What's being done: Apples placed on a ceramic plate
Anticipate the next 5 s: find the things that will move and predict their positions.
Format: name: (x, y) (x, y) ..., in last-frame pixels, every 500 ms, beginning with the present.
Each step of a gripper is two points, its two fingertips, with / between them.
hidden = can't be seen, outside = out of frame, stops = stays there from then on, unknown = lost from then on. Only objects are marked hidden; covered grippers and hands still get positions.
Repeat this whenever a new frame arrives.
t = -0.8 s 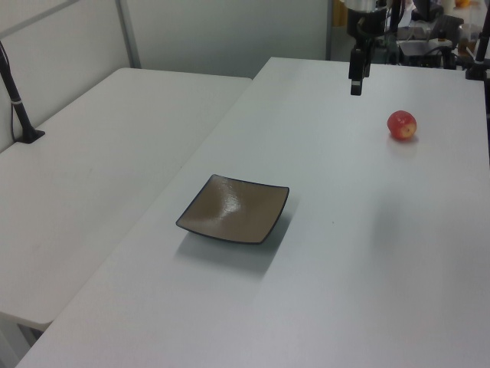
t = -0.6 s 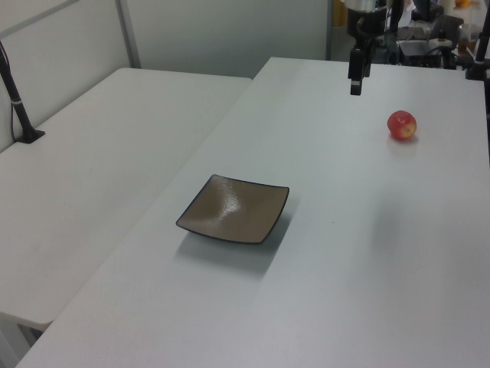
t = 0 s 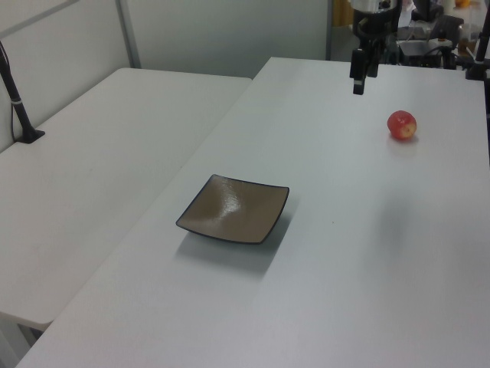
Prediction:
red apple: (402, 125) (402, 125) (402, 125) (402, 125) (402, 125) (403, 125) (376, 116) (337, 119) (281, 147) (255, 183) (238, 201)
gripper: (371, 78)/(358, 93) (390, 73)/(365, 82) (407, 88)/(381, 95) (418, 98)/(391, 105) (415, 110)/(388, 118) (411, 121)/(392, 128) (400, 115)/(381, 121) (348, 114)/(328, 115) (287, 147)/(266, 146) (261, 179)/(239, 177) (264, 178)/(235, 176)

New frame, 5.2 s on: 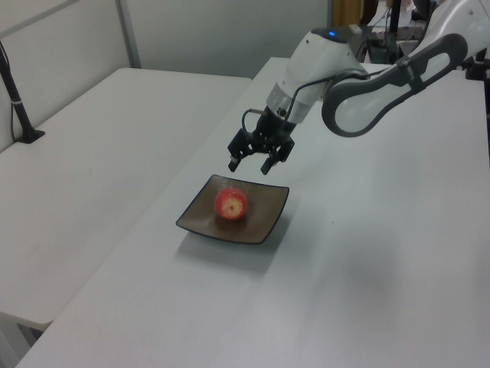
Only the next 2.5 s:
red apple: (230, 204) (241, 205) stops
gripper: (262, 172)/(232, 169) (298, 148)/(273, 158) (331, 134)/(321, 152) (352, 96)/(341, 112) (359, 81)/(345, 94) (359, 80)/(346, 94)

